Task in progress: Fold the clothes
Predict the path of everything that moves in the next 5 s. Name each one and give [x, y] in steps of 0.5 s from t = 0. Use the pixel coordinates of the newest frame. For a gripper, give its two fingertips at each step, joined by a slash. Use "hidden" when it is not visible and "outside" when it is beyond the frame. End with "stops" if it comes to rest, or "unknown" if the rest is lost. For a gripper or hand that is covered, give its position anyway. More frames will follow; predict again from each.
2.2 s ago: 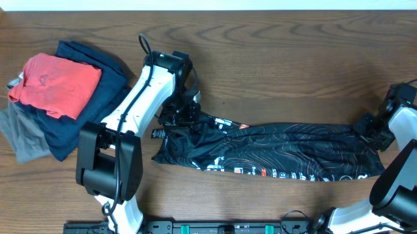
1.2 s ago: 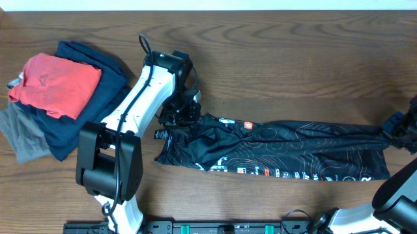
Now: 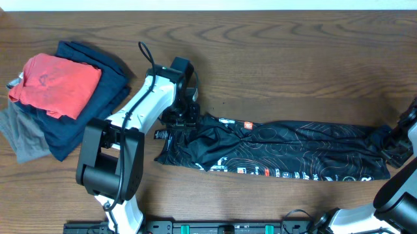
black printed jersey: [271, 150] [271, 150] [272, 149] [277, 135] [264, 127] stops
robot's left gripper: [183, 129]/[196, 129] [177, 127]/[191, 127] [178, 127]/[192, 126] [187, 100]/[198, 99] [171, 96]/[183, 92] [184, 80]/[204, 78] [197, 94]/[214, 94] [204, 94]/[205, 94] [229, 96]/[230, 96] [253, 113]/[254, 114] [237, 101]/[252, 105]
robot's right gripper: [371, 146]/[388, 161] [366, 148]/[384, 164] [370, 149]/[374, 153] [372, 134]/[375, 137] [364, 121]/[377, 131] [364, 115]/[384, 131] [364, 115]/[384, 130] [364, 115]/[384, 130] [363, 115]/[383, 130] [363, 116]/[383, 131] [361, 127]/[387, 142]

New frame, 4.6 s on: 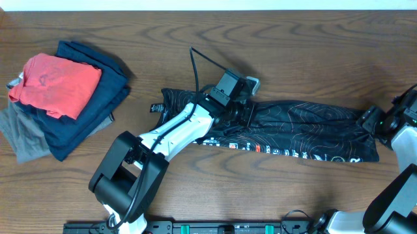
black printed jersey: [264, 127] [264, 127] [264, 127] [264, 127] [260, 126] [254, 126] [250, 125] stops
robot's left gripper: [253, 110]/[256, 111] [226, 103]/[242, 106] [190, 97]/[207, 96] [185, 98]/[203, 97] [165, 104]/[183, 101] [164, 108]/[182, 105] stops
robot's right gripper: [363, 118]/[384, 134] [361, 129]/[388, 142] [356, 136]/[380, 145] [364, 137]/[364, 137] [367, 120]/[367, 120] [308, 116]/[308, 116] [289, 117]/[290, 117] [278, 117]/[292, 117] [284, 124]/[300, 126] [286, 137]/[288, 137] [262, 130]/[267, 131]

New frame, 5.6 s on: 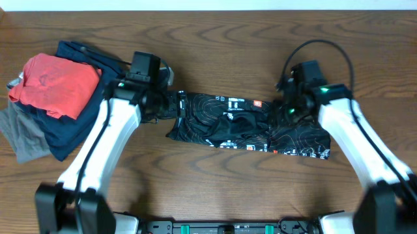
black printed jersey: [250, 125] [250, 125] [251, 125] [230, 125] [205, 125] [215, 129] [219, 130] [217, 130] [215, 129] [217, 129] [219, 129]
robot's left gripper: [162, 111]/[187, 108] [168, 122]/[192, 122] [188, 123]/[197, 124] [162, 122]/[163, 122] [178, 104]/[178, 104] [232, 129]/[233, 129] [222, 112]/[234, 116] [181, 94]/[198, 94] [185, 116]/[201, 115] [185, 119]/[200, 119] [185, 120]/[200, 120]
robot's right gripper: [270, 118]/[286, 117] [282, 116]/[299, 116] [282, 116]/[300, 116] [292, 115]/[311, 116] [311, 116]/[330, 120] [311, 117]/[330, 120] [297, 115]/[316, 117] [237, 128]/[250, 119] [230, 131]/[238, 126] [255, 117]/[263, 116] [246, 104]/[256, 103]

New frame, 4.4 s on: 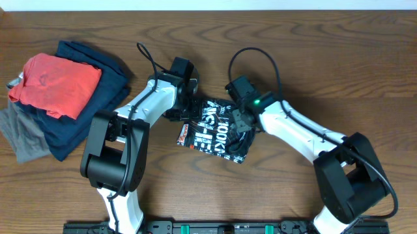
black printed jersey: [216, 129] [219, 129] [219, 129] [221, 130] [223, 131] [224, 132] [204, 122] [94, 57] [65, 77] stops
robot's left gripper: [185, 118]/[200, 118] [184, 120]/[200, 120] [184, 120]/[200, 120] [184, 120]/[200, 120] [181, 108]/[208, 109] [190, 114]/[211, 115] [191, 115]/[192, 115] [79, 47]/[80, 46] [21, 89]/[34, 78] [33, 82]/[54, 59] [139, 96]/[170, 92]
robot's right gripper: [248, 119]/[255, 117] [259, 110]/[269, 110] [221, 134]/[227, 131] [263, 137]/[270, 135] [279, 132]/[286, 131] [280, 130]/[288, 130] [301, 119]/[311, 120] [313, 117]/[325, 119] [312, 116]/[326, 118] [298, 99]/[325, 105] [270, 101]/[300, 100]

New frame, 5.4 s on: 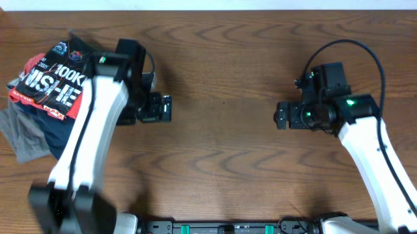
robot's left gripper: [134, 121]/[168, 118] [115, 133]/[153, 135] [110, 155]/[148, 158] [113, 168]/[150, 171] [114, 171]/[151, 174] [114, 171]/[151, 174] [114, 171]/[151, 174] [114, 171]/[151, 174] [112, 152]/[149, 153] [121, 130]/[154, 131] [121, 130]/[154, 131]
robot's right gripper: [276, 117]/[308, 118] [300, 129]/[338, 127] [304, 157]/[342, 156] [307, 153]/[346, 150] [301, 134]/[340, 128] [292, 134]/[328, 128] stops

